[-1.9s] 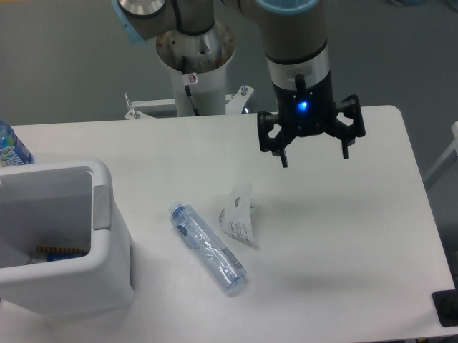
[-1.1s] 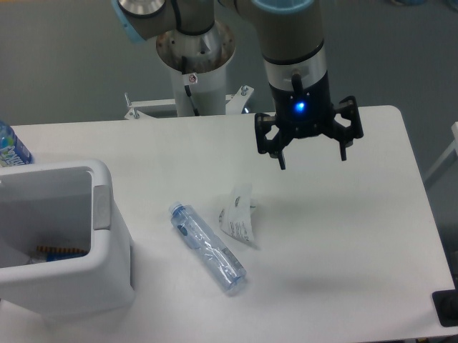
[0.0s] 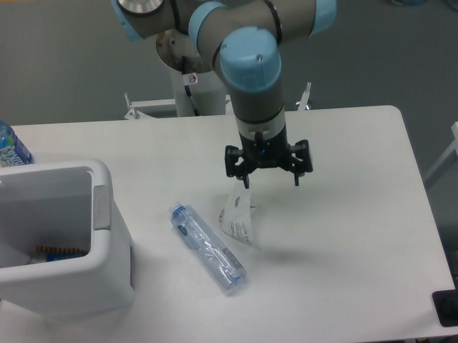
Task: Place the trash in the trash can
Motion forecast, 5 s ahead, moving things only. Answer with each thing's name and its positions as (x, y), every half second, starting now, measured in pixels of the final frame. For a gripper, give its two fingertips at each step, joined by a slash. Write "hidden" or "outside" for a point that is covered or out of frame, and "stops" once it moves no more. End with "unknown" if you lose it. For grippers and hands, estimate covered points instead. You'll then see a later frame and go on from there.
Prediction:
white plastic wrapper: (239, 217) (239, 217) (239, 217) (239, 217) (249, 217) (258, 218) (244, 210) (210, 195) (135, 188) (72, 201) (58, 232)
gripper: (294, 182)/(248, 185) (278, 192)/(237, 192) (260, 195)/(223, 192) (260, 197)/(223, 195) (243, 198)/(243, 198) (245, 193)/(245, 193) (237, 190)/(237, 190) (190, 166)/(190, 166) (115, 158)/(115, 158) (64, 166)/(63, 166) (80, 198)/(22, 168)

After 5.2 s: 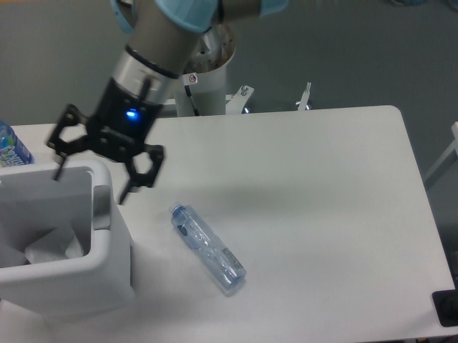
clear plastic bottle: (209, 248) (209, 248) (209, 248) (209, 248) (209, 248) (208, 247) (207, 247) (211, 244) (218, 239) stops
gripper: (105, 199)/(48, 174) (232, 226)/(183, 229) (263, 249)/(222, 261) (267, 260)/(230, 275) (256, 264)/(219, 278) (256, 269)/(220, 284) (254, 268)/(219, 284) (253, 269)/(223, 283) (250, 271)/(224, 282) stops

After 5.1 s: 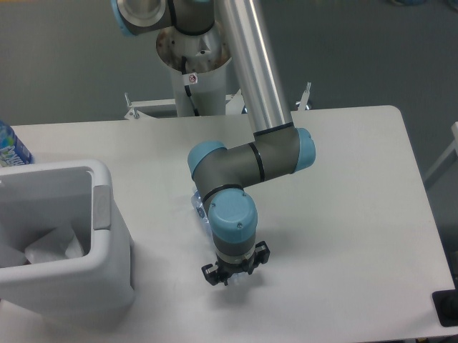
clear plastic bottle: (218, 238) (225, 241) (235, 245) (270, 240) (262, 220) (198, 209) (96, 206) (34, 214) (29, 221) (41, 220) (46, 224)
gripper: (248, 272)/(228, 281) (249, 274)/(229, 282) (265, 285)/(241, 293) (311, 279)/(283, 290) (313, 251)/(281, 263) (243, 238)/(203, 246) (94, 241)/(47, 241) (31, 254)/outside (41, 267)/outside (58, 266)/outside (208, 251)/(145, 270)

